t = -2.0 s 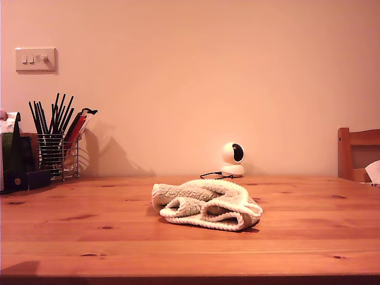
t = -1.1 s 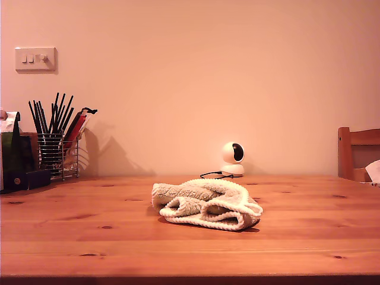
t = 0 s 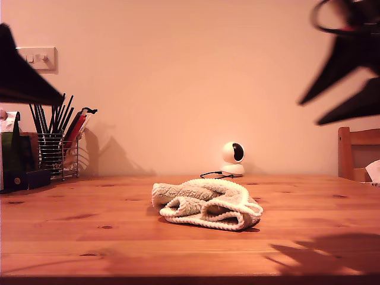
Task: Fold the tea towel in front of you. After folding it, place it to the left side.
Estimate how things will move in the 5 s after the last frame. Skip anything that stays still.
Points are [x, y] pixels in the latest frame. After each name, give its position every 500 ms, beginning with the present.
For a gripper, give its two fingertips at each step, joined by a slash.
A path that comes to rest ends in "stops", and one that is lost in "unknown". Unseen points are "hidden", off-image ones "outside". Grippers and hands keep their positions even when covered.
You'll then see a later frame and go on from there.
cream tea towel: [207, 205] [207, 205] [207, 205] [207, 205] [207, 205] [207, 205] [214, 209] [225, 212] [228, 210] stops
robot's left gripper: [61, 102]/[61, 102] [66, 98]/[66, 98] [65, 99]/[65, 99] [65, 99]/[65, 99] [66, 96]/[66, 96] [68, 95]/[68, 94] [94, 142]/[94, 142] [134, 168]/[137, 164] [157, 177]/[165, 166] [163, 202]/[172, 189] [167, 210]/[177, 198]
robot's right gripper: [303, 106]/[318, 123] [254, 132]/[271, 147] [232, 171]/[249, 185] [235, 189]/[253, 201] [234, 189]/[251, 201] [223, 209]/[231, 214] [242, 228]/[243, 229] [257, 194]/[258, 195] [260, 195]/[261, 196] [256, 193]/[257, 193] [253, 191]/[254, 191]

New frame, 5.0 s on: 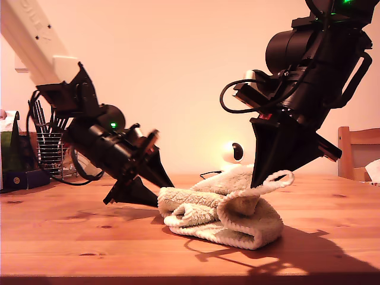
cream tea towel: [227, 210] [224, 207] [218, 199] [209, 171] [201, 141] [197, 128] [196, 128] [203, 157] [211, 186] [214, 200] [217, 209]
robot's left gripper: [168, 209]/[178, 197] [175, 206]/[183, 196] [183, 195]/[183, 195] [168, 107]/[169, 106] [146, 95]/[146, 94] [143, 65]/[143, 65] [133, 69]/[134, 69] [123, 138]/[123, 137] [132, 169]/[133, 168] [107, 208]/[108, 207] [88, 183]/[89, 182]
robot's right gripper: [253, 191]/[254, 191] [251, 189]/[251, 190] [271, 196]/[272, 197] [270, 135]/[270, 135] [264, 81]/[264, 81] [260, 68]/[260, 68] [260, 75]/[260, 75] [250, 127]/[251, 127] [275, 153]/[275, 153] [308, 190]/[309, 191] [345, 199]/[345, 199]

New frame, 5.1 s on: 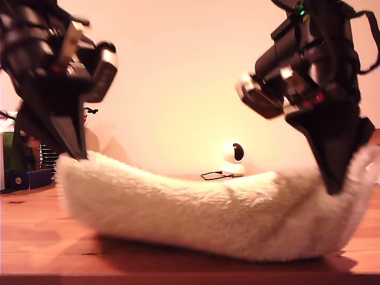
cream tea towel: [217, 211] [212, 207] [203, 208] [192, 210] [180, 213] [179, 217] [185, 222] [190, 223] [190, 223] [187, 223] [180, 226]
robot's left gripper: [81, 166]/[81, 165] [82, 164]/[83, 162] [100, 166]/[101, 166] [107, 162]/[107, 162] [98, 189]/[99, 189] [98, 187]/[99, 187] [90, 205]/[96, 203] [104, 206]/[110, 203] [119, 198]/[123, 196] [133, 197]/[133, 197] [126, 226]/[126, 226]
robot's right gripper: [337, 196]/[338, 196] [320, 169]/[320, 169] [289, 174]/[289, 174] [257, 162]/[257, 162] [246, 175]/[246, 175] [243, 196]/[243, 196] [245, 191]/[254, 187] [238, 164]/[248, 160] [237, 177]/[245, 178] [230, 193]/[231, 193] [241, 225]/[241, 225]

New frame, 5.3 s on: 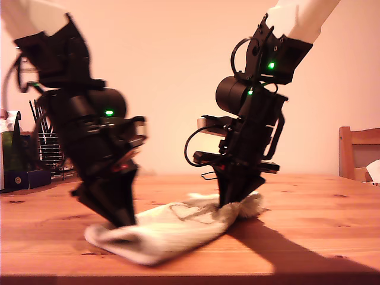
cream tea towel: [176, 227] [188, 230] [188, 229] [188, 229] [188, 229] [188, 229] [188, 229] [188, 229] [186, 230] [189, 239] [204, 231]
robot's left gripper: [134, 235]/[134, 235] [174, 244]/[174, 244] [179, 229]/[180, 229] [179, 158]/[179, 158] [168, 196]/[168, 196] [179, 201]/[180, 201] [178, 206]/[178, 206] [177, 208]/[177, 208] [177, 207]/[178, 207] [174, 205]/[174, 205] [178, 201]/[178, 201]
robot's right gripper: [223, 216]/[224, 216] [193, 205]/[194, 205] [198, 195]/[199, 195] [211, 127]/[212, 128] [239, 159]/[239, 159] [232, 182]/[242, 187] [232, 218]/[261, 233] [228, 231]/[258, 247] [222, 250]/[241, 261] [240, 273]/[243, 274] [248, 200]/[251, 202]

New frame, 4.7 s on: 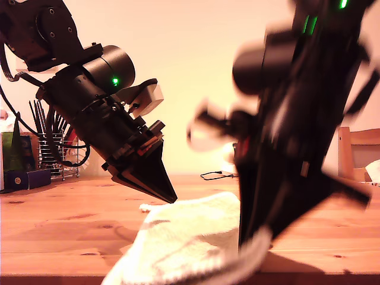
cream tea towel: [191, 243] [213, 222] [224, 216] [236, 210] [244, 208] [247, 209] [245, 207] [245, 208] [261, 219] [251, 218] [239, 216]
robot's left gripper: [176, 201]/[177, 201] [189, 203]/[189, 203] [212, 239]/[212, 239] [230, 241]/[230, 241] [258, 246]/[258, 246] [215, 207]/[215, 207] [206, 233]/[206, 233] [216, 253]/[216, 253] [236, 275]/[237, 275] [193, 235]/[193, 235] [189, 231]/[189, 231]
robot's right gripper: [241, 257]/[244, 259] [244, 162]/[247, 164] [240, 149]/[242, 151] [259, 138]/[261, 139] [271, 135]/[273, 136] [274, 135]/[276, 137] [269, 130]/[270, 131] [263, 123]/[265, 124] [262, 121]/[263, 123] [264, 124]/[266, 126] [248, 117]/[250, 118]

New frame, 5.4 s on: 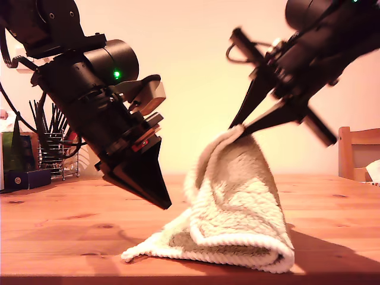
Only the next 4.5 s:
cream tea towel: [229, 215] [225, 226] [219, 230] [209, 222] [209, 222] stops
robot's left gripper: [170, 207]/[170, 207] [166, 212]/[166, 212] [167, 211]/[167, 211] [183, 208]/[184, 207] [200, 188]/[201, 188] [215, 166]/[215, 166] [230, 195]/[230, 195] [224, 226]/[224, 226] [215, 225]/[215, 225] [193, 214]/[193, 214]
robot's right gripper: [224, 138]/[226, 140] [205, 170]/[207, 171] [201, 204]/[203, 206] [179, 169]/[192, 182] [191, 166]/[207, 179] [230, 190]/[231, 190] [260, 198]/[260, 198] [267, 172]/[268, 173] [266, 173]/[266, 173] [260, 172]/[261, 173]

